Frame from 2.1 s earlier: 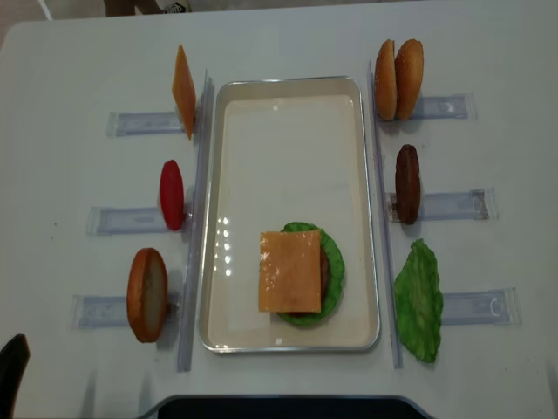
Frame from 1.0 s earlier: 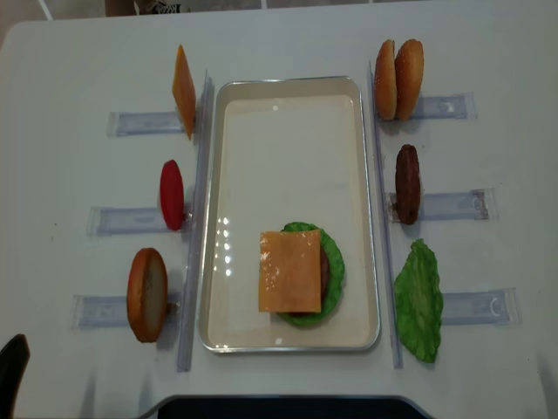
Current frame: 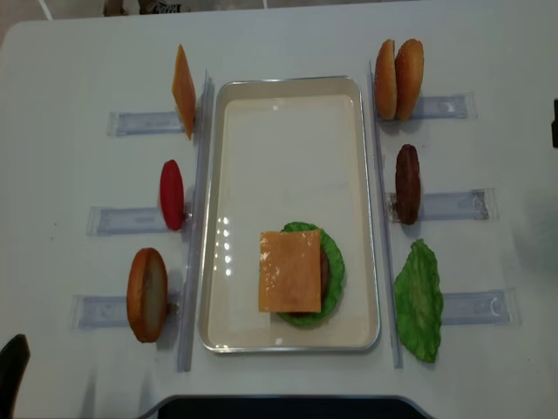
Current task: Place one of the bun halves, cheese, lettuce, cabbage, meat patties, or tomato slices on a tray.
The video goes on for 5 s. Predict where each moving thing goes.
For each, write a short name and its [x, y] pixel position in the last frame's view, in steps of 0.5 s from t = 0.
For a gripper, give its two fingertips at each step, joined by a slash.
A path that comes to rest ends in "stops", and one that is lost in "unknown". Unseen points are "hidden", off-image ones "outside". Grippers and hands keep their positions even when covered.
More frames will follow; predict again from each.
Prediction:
right gripper: [554, 143]/[556, 147] [534, 50]/[556, 52] outside outside outside [385, 30]/[423, 31] [370, 40]/[406, 39] [369, 48]/[404, 46] [368, 56]/[402, 53] [368, 71]/[400, 66] [372, 74]/[400, 69]

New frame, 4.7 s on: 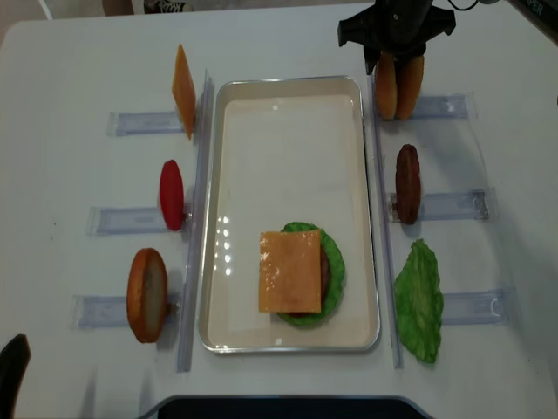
sesame top bun half: [385, 79] [386, 80] [389, 75] [389, 62] [379, 73] [363, 114] [333, 157] [289, 203] [268, 239] [274, 249] [282, 242]
right gripper: [369, 74]/[399, 69] [374, 74]/[400, 69] [378, 66]/[403, 60] [378, 50]/[404, 43] [369, 60]/[396, 56] [354, 100]/[383, 100] [326, 145]/[356, 146] [283, 194]/[312, 195] [261, 232]/[290, 231] [267, 240]/[295, 237] [275, 232]/[304, 230]

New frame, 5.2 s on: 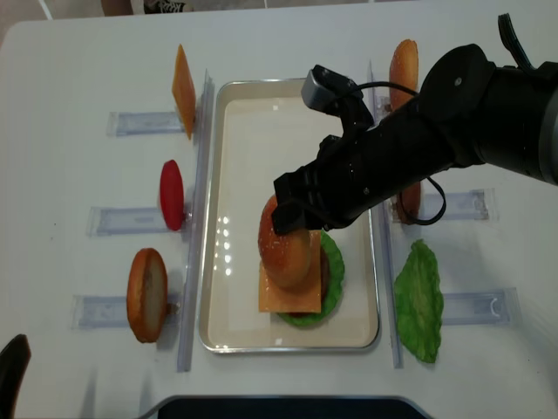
sesame top bun half: [284, 240] [288, 246] [284, 250] [283, 252] [283, 254] [286, 256] [293, 259] stops
right gripper: [277, 230]/[306, 228] [281, 238]/[309, 234] [277, 239]/[306, 236] [274, 241]/[304, 238] [273, 241]/[304, 239] [274, 243]/[307, 241] [277, 247]/[324, 242] [296, 227]/[339, 220] [333, 161]/[380, 156] [417, 115]/[468, 116] outside

